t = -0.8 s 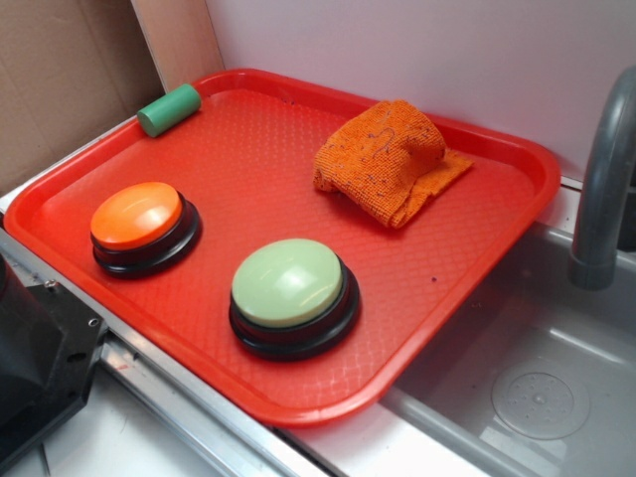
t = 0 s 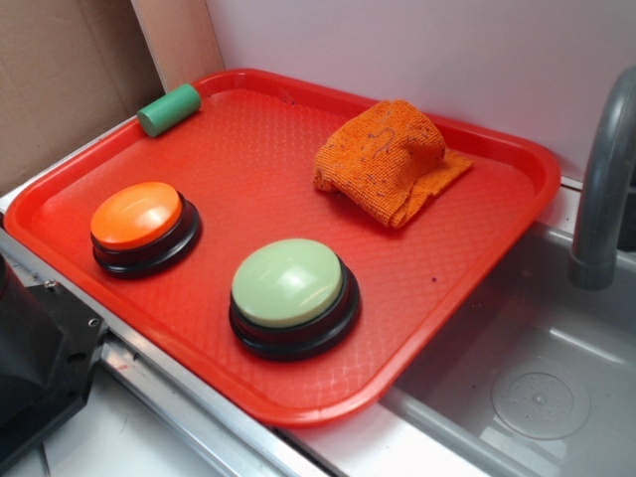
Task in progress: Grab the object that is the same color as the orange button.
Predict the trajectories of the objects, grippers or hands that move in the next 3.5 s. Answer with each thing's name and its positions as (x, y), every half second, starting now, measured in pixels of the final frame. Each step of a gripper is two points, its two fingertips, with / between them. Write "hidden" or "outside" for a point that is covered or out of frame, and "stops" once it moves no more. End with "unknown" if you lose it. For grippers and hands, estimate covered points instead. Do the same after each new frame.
orange cloth: (389, 162) (389, 162) (389, 162) (390, 166) (395, 169) (399, 171) (384, 161) (330, 102)
robot's right gripper: outside (142, 1)/(213, 12) (266, 84)/(339, 92) (327, 139)/(397, 150) (349, 162)/(418, 173) (362, 168)/(411, 174) (370, 169)/(398, 173) (322, 102)/(345, 104)

